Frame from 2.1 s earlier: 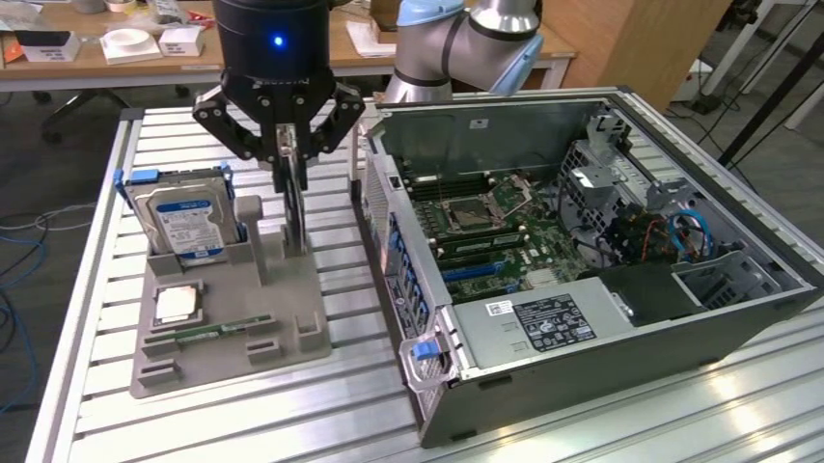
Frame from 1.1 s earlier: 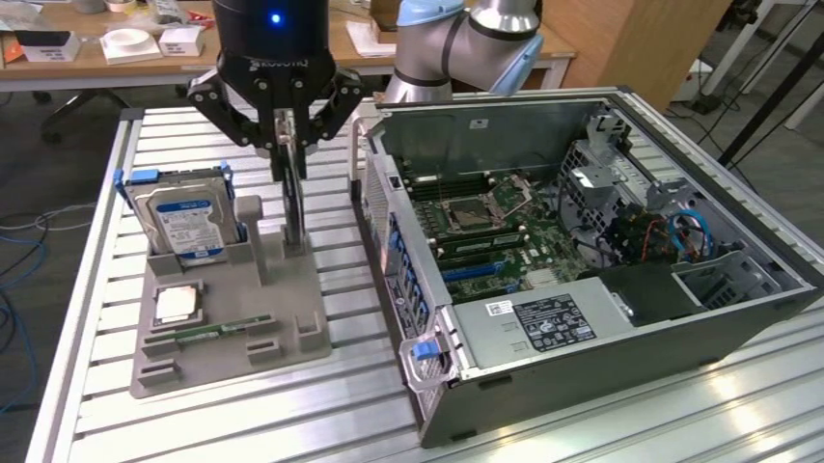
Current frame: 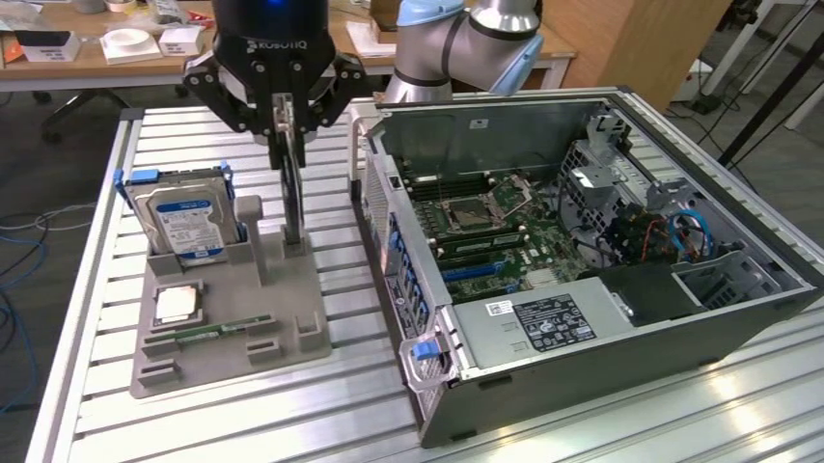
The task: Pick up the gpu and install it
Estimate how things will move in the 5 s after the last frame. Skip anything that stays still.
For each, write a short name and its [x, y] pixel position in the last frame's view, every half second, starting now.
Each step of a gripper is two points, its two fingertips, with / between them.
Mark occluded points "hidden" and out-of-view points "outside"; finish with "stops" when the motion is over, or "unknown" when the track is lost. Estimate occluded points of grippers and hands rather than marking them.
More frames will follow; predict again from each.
graphics card: [290, 170] [289, 163] [288, 156] [287, 149] [286, 142] [288, 140] [291, 139] [294, 138] [296, 138] [300, 137] [305, 137]
gripper: [297, 164]/[279, 165] [296, 158]/[278, 159] [296, 151]/[277, 153] [295, 145]/[276, 146] [294, 138]/[275, 139] [294, 136]/[275, 137] [294, 136]/[275, 137] [298, 135]/[278, 137] [304, 135]/[284, 136] [309, 135]/[290, 136] [314, 134]/[295, 135]

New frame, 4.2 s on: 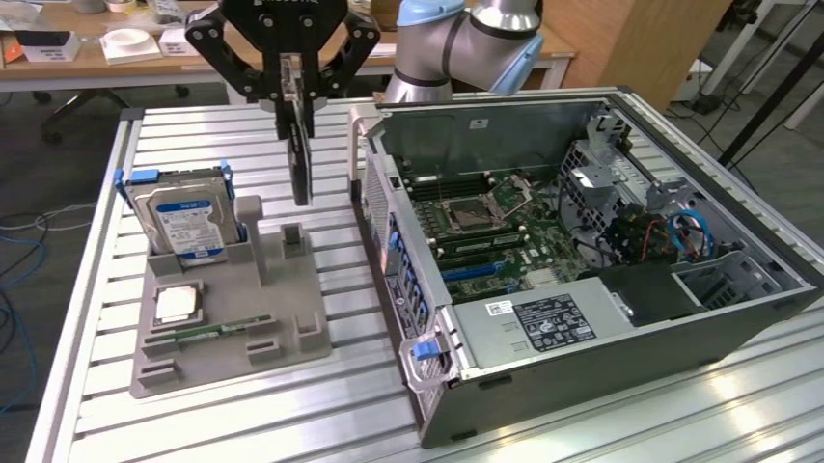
graphics card: [297, 138] [302, 137] [307, 137] [311, 137] [316, 136] [320, 136] [325, 135] [330, 135] [334, 135] [339, 134] [345, 134]
gripper: [306, 135]/[286, 136] [311, 134]/[292, 136] [316, 134]/[297, 135] [320, 134]/[301, 135] [324, 133]/[305, 134] [328, 133]/[309, 134] [332, 133]/[313, 134] [336, 132]/[318, 133] [340, 132]/[322, 133] [345, 132]/[327, 133] [351, 131]/[332, 132]

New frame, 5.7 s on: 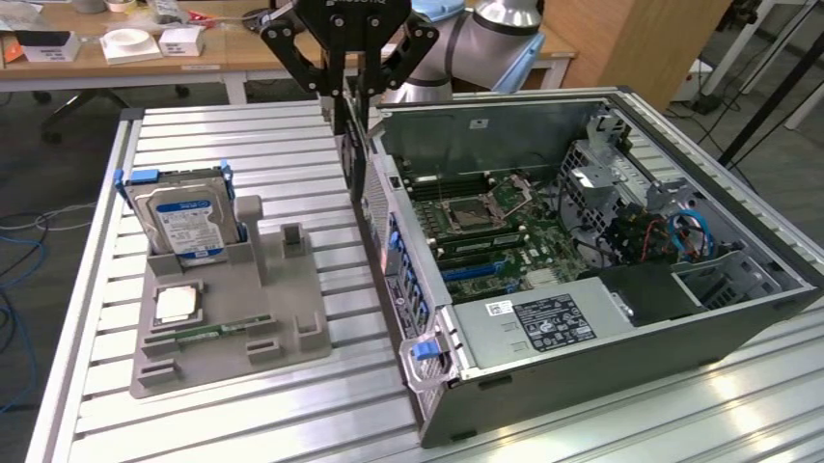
graphics card: [354, 132] [359, 132] [365, 131] [370, 131] [376, 131] [382, 130] [388, 130] [392, 129] [397, 129] [402, 128] [406, 128]
gripper: [358, 131]/[340, 132] [364, 130]/[346, 131] [370, 130]/[352, 131] [375, 129]/[358, 130] [380, 129]/[363, 130] [385, 128]/[368, 129] [391, 128]/[373, 129] [396, 128]/[379, 128] [401, 127]/[384, 128] [406, 127]/[389, 128] [411, 126]/[394, 127]

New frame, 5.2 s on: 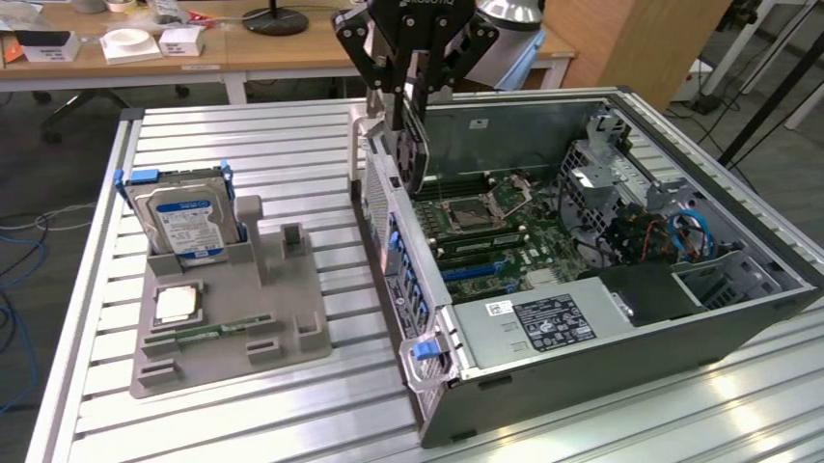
graphics card: [408, 127] [413, 127] [417, 126] [422, 125] [427, 125] [432, 125] [437, 124] [442, 123] [447, 123] [452, 122] [457, 122]
gripper: [413, 126]/[396, 127] [417, 126]/[401, 127] [422, 125]/[406, 126] [427, 125]/[410, 126] [433, 125]/[416, 125] [438, 124]/[422, 125] [444, 124]/[428, 125] [449, 123]/[434, 124] [454, 123]/[439, 124] [460, 123]/[444, 123] [465, 122]/[449, 123]

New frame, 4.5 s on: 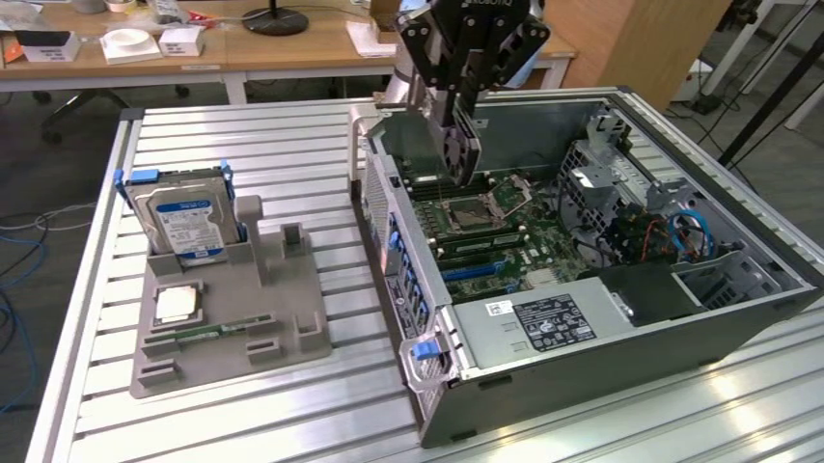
graphics card: [452, 122] [457, 122] [461, 122] [466, 121] [471, 121] [477, 120] [482, 119] [488, 118] [493, 117] [498, 116] [503, 116]
gripper: [460, 123]/[444, 123] [465, 122]/[449, 123] [470, 122]/[455, 122] [476, 121]/[461, 122] [481, 121]/[466, 122] [487, 120]/[472, 121] [493, 120]/[478, 121] [499, 119]/[484, 120] [504, 119]/[490, 120] [510, 119]/[496, 119] [515, 118]/[501, 119]

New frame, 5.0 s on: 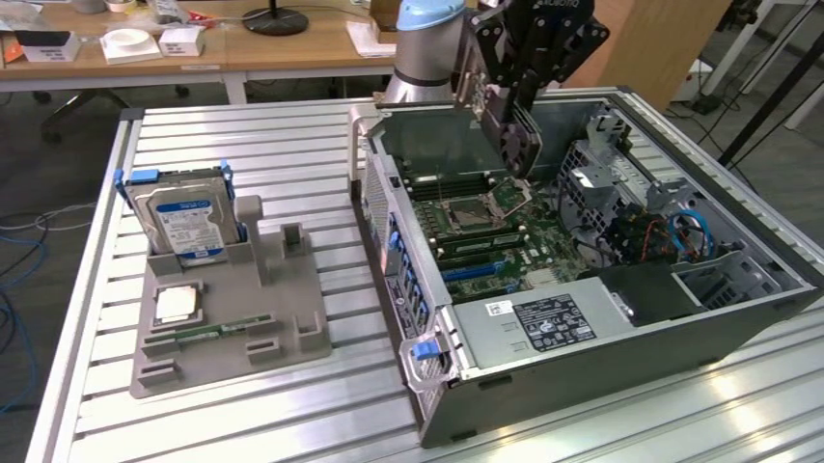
graphics card: [503, 116] [509, 116] [514, 115] [519, 114] [524, 114] [529, 113] [533, 113] [537, 113] stops
gripper: [515, 118]/[501, 119] [521, 118]/[507, 119] [526, 117]/[512, 118] [532, 117]/[518, 118] [537, 117]/[523, 117] [542, 116]/[529, 117] [547, 116]/[534, 116] [552, 115]/[539, 116] stops

